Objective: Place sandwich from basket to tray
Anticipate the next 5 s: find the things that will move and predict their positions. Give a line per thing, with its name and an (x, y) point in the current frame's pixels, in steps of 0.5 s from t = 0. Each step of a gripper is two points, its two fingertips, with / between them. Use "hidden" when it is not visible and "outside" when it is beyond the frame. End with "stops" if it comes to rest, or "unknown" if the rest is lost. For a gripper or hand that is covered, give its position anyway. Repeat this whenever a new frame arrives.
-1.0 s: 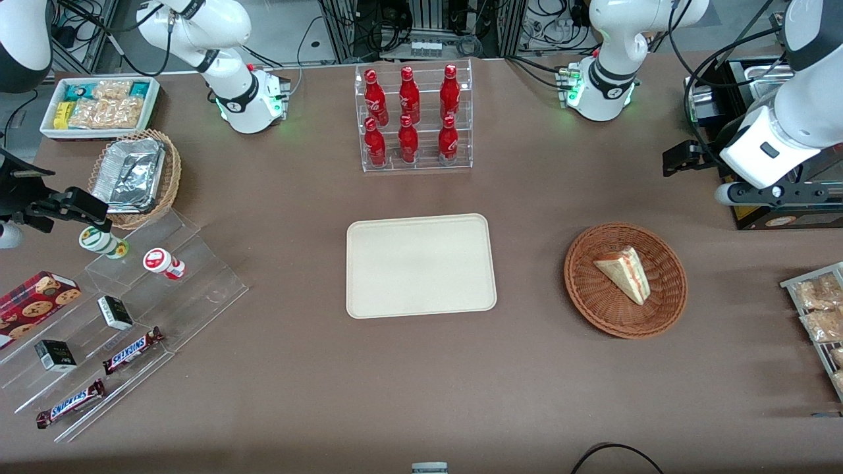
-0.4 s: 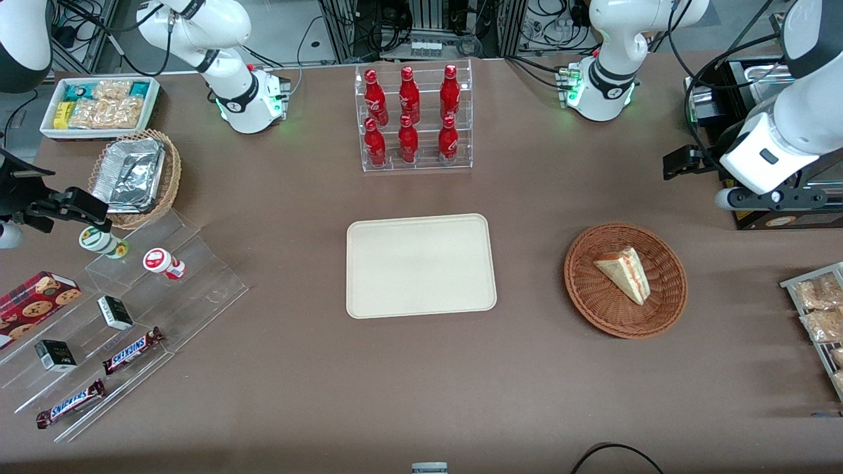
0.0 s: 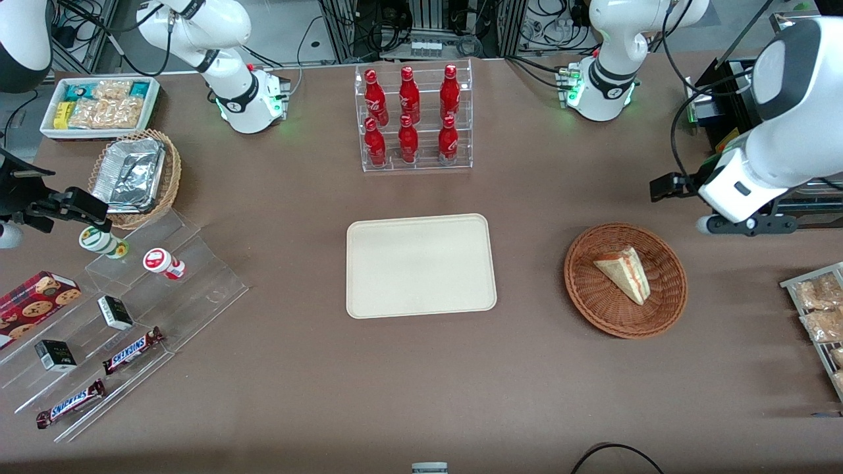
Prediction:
triangular sandwich: (626, 273) (626, 273) (626, 273) (626, 273) (626, 273) (626, 273) (626, 272) (616, 271) (594, 269) (549, 269) (482, 269)
gripper: (654, 198)/(702, 197) (639, 232)/(683, 231) (634, 248)/(674, 245) (628, 266)/(659, 247) (624, 268)/(651, 246) (615, 274)/(639, 251) (613, 270)/(631, 253) (624, 256)/(631, 250) (610, 251)/(615, 248) (544, 245)/(550, 244) (479, 249)/(485, 248)

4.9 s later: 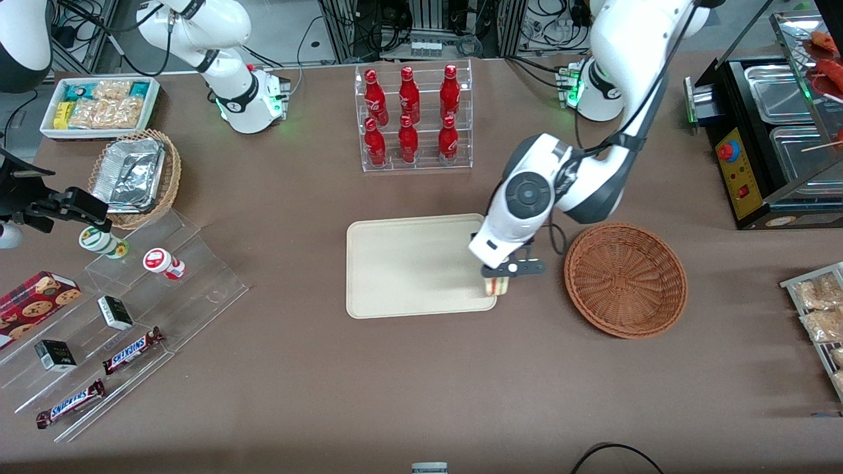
triangular sandwich: (495, 269) (448, 269) (429, 270) (426, 269) stops
gripper: (493, 247)/(499, 247) (446, 249)/(452, 248) (425, 254)/(431, 253) (425, 254)/(431, 253) (421, 249)/(427, 249) (418, 247)/(428, 245) (404, 251)/(438, 244) (407, 242)/(447, 236) (458, 245)/(499, 240) (535, 236)/(580, 236) (595, 222)/(642, 221)

